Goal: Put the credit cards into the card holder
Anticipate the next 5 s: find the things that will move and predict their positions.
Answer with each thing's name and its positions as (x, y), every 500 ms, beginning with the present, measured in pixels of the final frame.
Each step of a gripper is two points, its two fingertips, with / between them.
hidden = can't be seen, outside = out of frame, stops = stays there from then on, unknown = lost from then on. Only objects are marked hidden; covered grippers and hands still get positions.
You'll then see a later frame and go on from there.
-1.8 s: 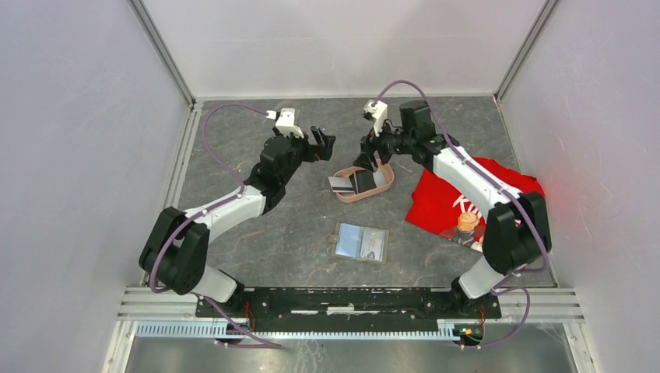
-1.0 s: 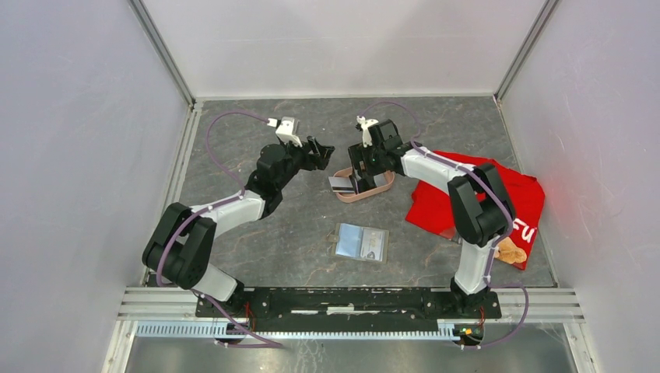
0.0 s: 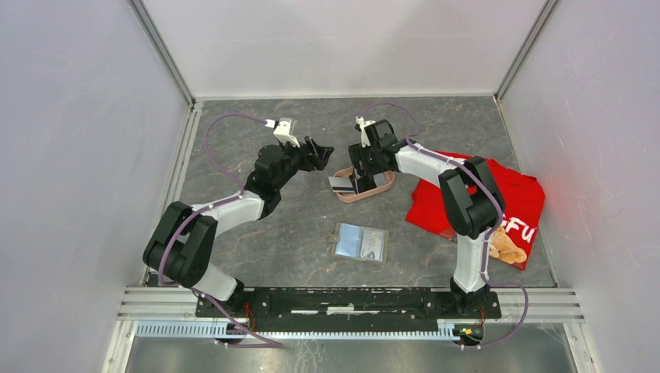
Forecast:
robot's left gripper: (314, 145)/(331, 147) (314, 145)/(331, 147) (313, 145)/(330, 147) (313, 145)/(330, 147) (314, 146)/(330, 148) (333, 159)/(339, 159) (357, 168)/(357, 168) (358, 176)/(358, 176) stops

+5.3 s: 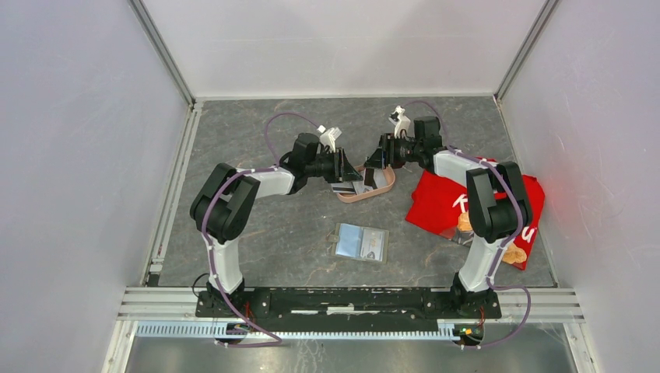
black credit card: (369, 177) (368, 177) (368, 177) (369, 177) (373, 177) (374, 176) (374, 176) (374, 176) (372, 176) (362, 183) (353, 190)
robot's left gripper: (357, 179)/(362, 179) (358, 178)/(363, 178) (358, 178)/(363, 178) (358, 179)/(362, 179) (358, 178)/(362, 178) (356, 179)/(361, 179) (358, 175)/(366, 178) (361, 176)/(366, 177) (364, 176)/(364, 176) (354, 184)/(354, 184) (351, 200)/(351, 200)
robot's right gripper: (365, 165)/(375, 163) (364, 165)/(374, 163) (365, 165)/(374, 163) (365, 165)/(374, 163) (364, 164)/(374, 162) (365, 163)/(374, 162) (365, 163)/(374, 162) (364, 161)/(372, 159) (359, 165)/(372, 160) (381, 171)/(391, 143) (379, 209)/(380, 185)

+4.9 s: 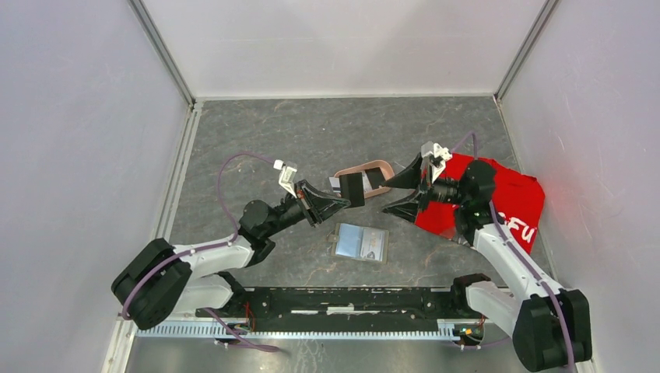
black credit card: (352, 190) (361, 193) (364, 194) (367, 199) (375, 225) (379, 237) (379, 241) stops
robot's left gripper: (350, 200)/(350, 200) (360, 203)/(360, 203) (362, 203)/(362, 203) (347, 196)/(358, 206) (322, 229)/(342, 229) (327, 239)/(339, 238) (338, 246)/(344, 246) (328, 236)/(341, 235) (345, 236)/(352, 236) (350, 242)/(353, 242) (349, 243)/(351, 243)
robot's right gripper: (381, 208)/(383, 184) (370, 209)/(369, 194) (369, 198)/(369, 195) (372, 199)/(372, 199) (381, 224)/(381, 224) (384, 240)/(384, 240) (383, 242)/(383, 242) (384, 241)/(384, 241) (381, 243)/(381, 243) stops

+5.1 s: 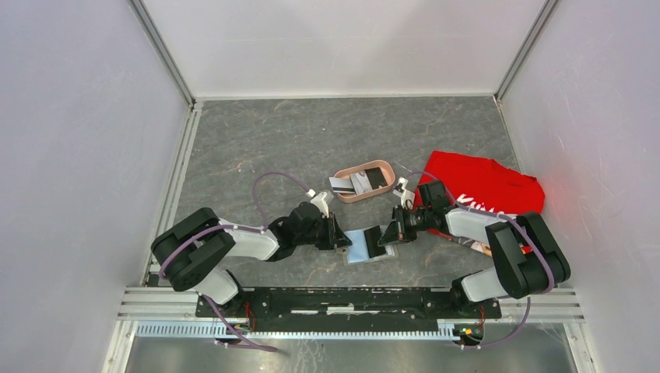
robot's left gripper: (349, 243)/(351, 243) (350, 243)/(351, 243) (350, 244)/(351, 244) (351, 244)/(351, 244) (351, 244)/(352, 244) (352, 245)/(352, 245) (352, 245)/(352, 245) (354, 237)/(357, 237) (366, 225)/(370, 225) (371, 222)/(374, 222) (357, 217)/(360, 217)
robot's right gripper: (379, 243)/(379, 243) (378, 242)/(378, 242) (377, 243)/(377, 243) (379, 243)/(379, 243) (376, 243)/(376, 243) (376, 243)/(376, 243) (372, 244)/(372, 244) (371, 244)/(371, 244) (370, 245)/(372, 245) (368, 244)/(372, 244) (364, 245)/(372, 242)

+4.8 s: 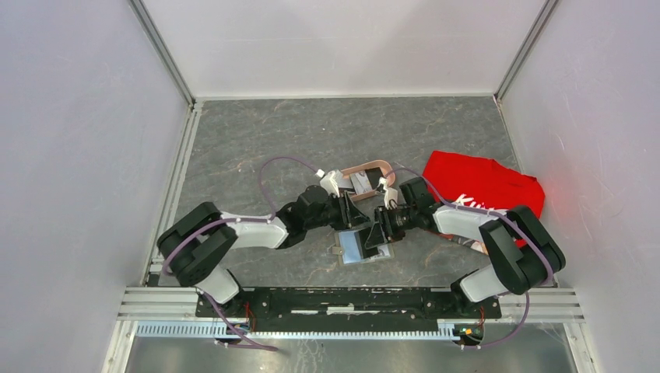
robot's left gripper: (365, 219)/(369, 219) (343, 231)/(347, 231) (340, 233)/(343, 232) (340, 236)/(342, 236) (343, 241)/(345, 240) (358, 225)/(363, 223) (373, 221)/(377, 218) (377, 222)/(382, 218) (371, 227)/(376, 223) (363, 228)/(369, 224) (342, 221)/(349, 219)

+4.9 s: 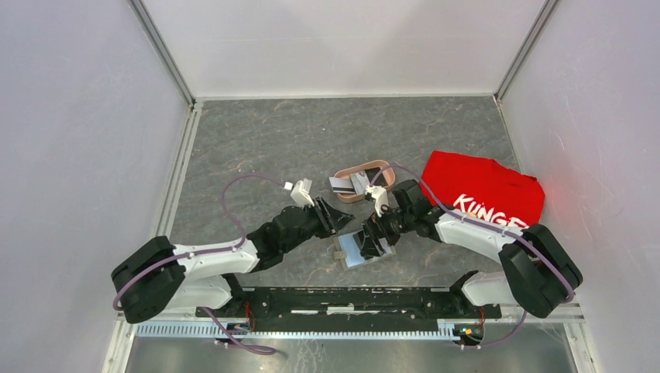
black credit card: (365, 244) (362, 246) (360, 247) (358, 249) (353, 247) stops
robot's left gripper: (347, 218)/(353, 216) (336, 230)/(343, 228) (334, 239)/(339, 237) (336, 248)/(341, 247) (330, 232)/(337, 231) (315, 220)/(325, 224) (339, 250)/(353, 253) (349, 256)/(366, 257) (342, 240)/(355, 236) (338, 241)/(349, 237) (337, 245)/(349, 241)
robot's right gripper: (361, 253)/(373, 237) (361, 258)/(371, 242) (361, 262)/(371, 246) (352, 266)/(361, 250) (362, 263)/(365, 237) (382, 234)/(381, 203) (383, 234)/(382, 203) (387, 237)/(390, 212) (388, 235)/(391, 218) (389, 233)/(393, 218) (389, 229)/(393, 220)

